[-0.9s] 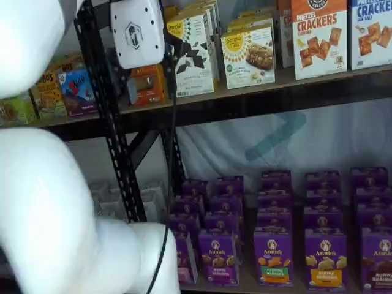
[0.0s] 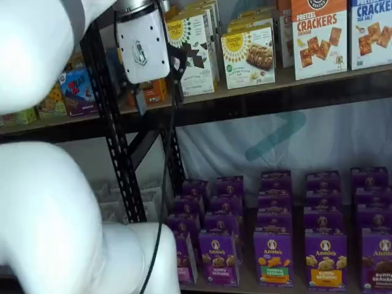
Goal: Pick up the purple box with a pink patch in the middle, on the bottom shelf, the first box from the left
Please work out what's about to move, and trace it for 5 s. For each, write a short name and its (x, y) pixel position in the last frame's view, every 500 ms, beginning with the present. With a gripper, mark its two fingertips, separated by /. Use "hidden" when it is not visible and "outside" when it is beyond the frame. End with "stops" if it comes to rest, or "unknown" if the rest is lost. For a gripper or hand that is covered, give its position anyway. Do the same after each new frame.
gripper: (144, 109)/(178, 103) (147, 129)/(179, 125) (147, 157)/(179, 156) (152, 189)/(182, 188) (157, 216)/(184, 216) (160, 236)/(186, 237) (162, 251)/(187, 252) (163, 262)/(187, 262) (161, 261)/(185, 261) (163, 255)/(186, 255) (169, 247)/(190, 247)

